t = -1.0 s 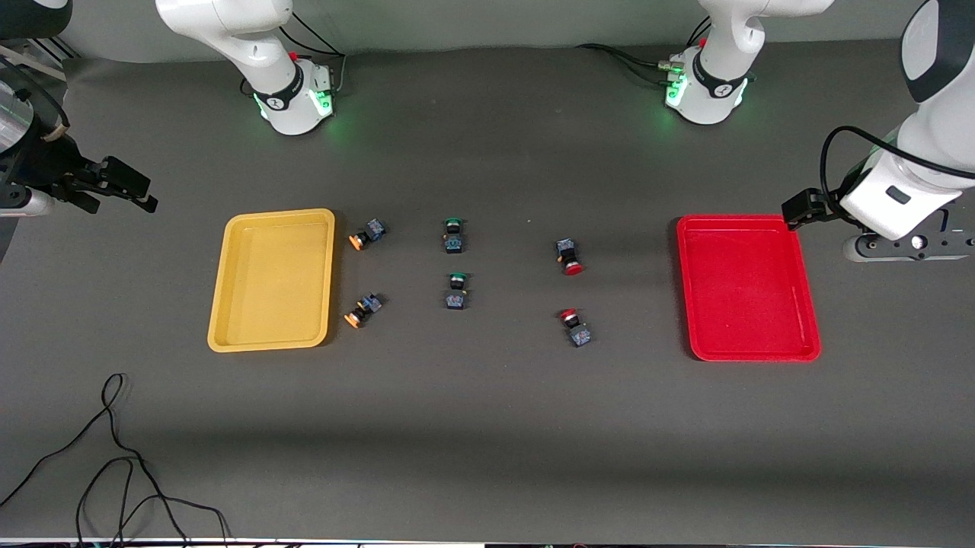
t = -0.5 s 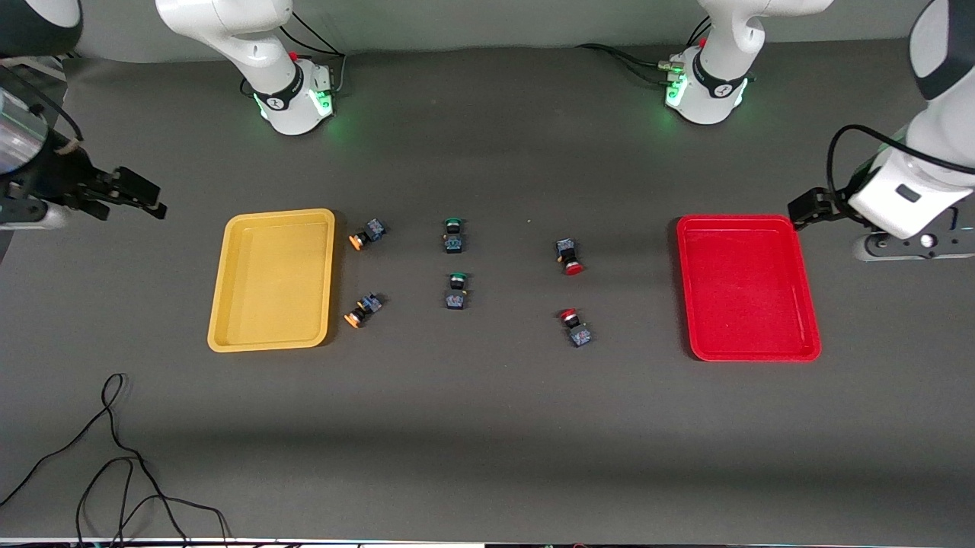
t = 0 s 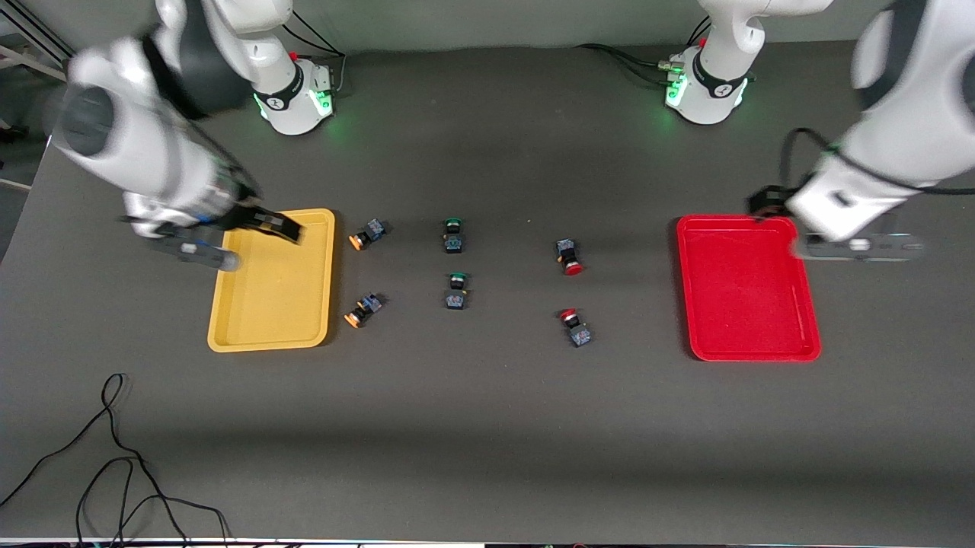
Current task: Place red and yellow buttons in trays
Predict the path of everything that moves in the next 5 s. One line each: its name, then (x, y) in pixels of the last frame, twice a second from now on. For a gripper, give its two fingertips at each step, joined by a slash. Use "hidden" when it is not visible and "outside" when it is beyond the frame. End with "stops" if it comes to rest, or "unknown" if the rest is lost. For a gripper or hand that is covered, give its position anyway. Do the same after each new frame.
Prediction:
yellow push button: (367, 234) (367, 234) (367, 234) (369, 235) (345, 240) (284, 247) (273, 251) hidden hidden hidden hidden
red push button: (568, 256) (568, 256) (568, 256) hidden hidden (728, 265) (743, 276) (734, 277) stops
robot's left gripper: (758, 219)/(820, 218) (601, 234)/(650, 234) (541, 243)/(576, 240) (549, 250)/(575, 248) (563, 256)/(579, 253) (681, 254)/(701, 253) (735, 276)/(753, 276) (723, 263)/(759, 265) (693, 265)/(744, 262) (595, 317)/(641, 309) (560, 331)/(599, 323)
robot's right gripper: (253, 226)/(298, 239) (329, 229)/(361, 250) (346, 225)/(374, 248) (362, 234)/(376, 246) (349, 238)/(360, 248) (255, 246)/(267, 255) (260, 253)/(280, 267) (257, 263)/(286, 287) (330, 284)/(358, 310) (340, 293)/(367, 318) (358, 301)/(373, 315)

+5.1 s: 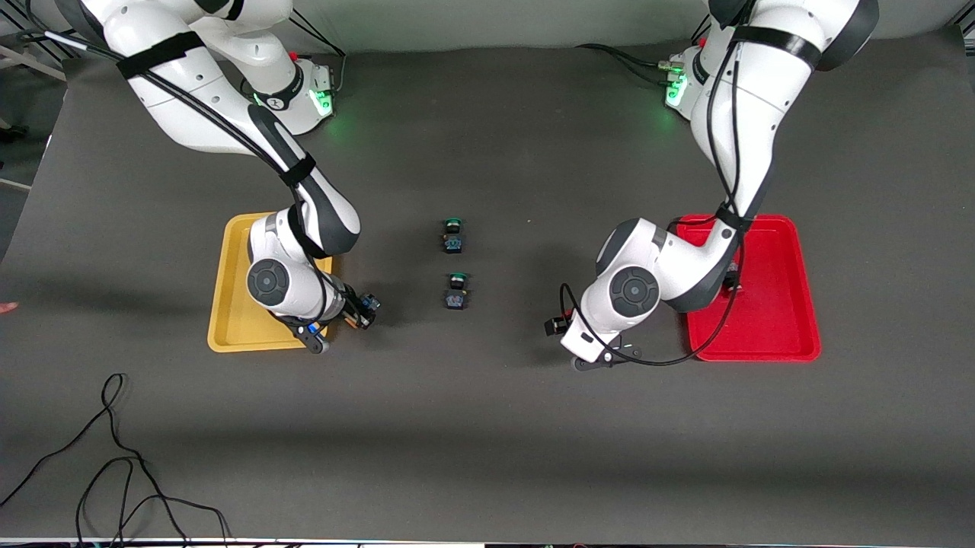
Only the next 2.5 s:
yellow push button: (363, 311) (322, 304) (282, 297) (262, 295) (277, 303) (282, 307)
robot's left gripper: (557, 330)/(596, 322) (562, 330)/(588, 325) (570, 328)/(587, 325) (644, 291)/(664, 287) (756, 266)/(777, 266) (754, 280)/(772, 281)
robot's right gripper: (360, 305)/(370, 314) (326, 290)/(337, 300) (255, 283)/(267, 292) (260, 292)/(271, 300) (276, 302)/(286, 310) (247, 301)/(273, 322)

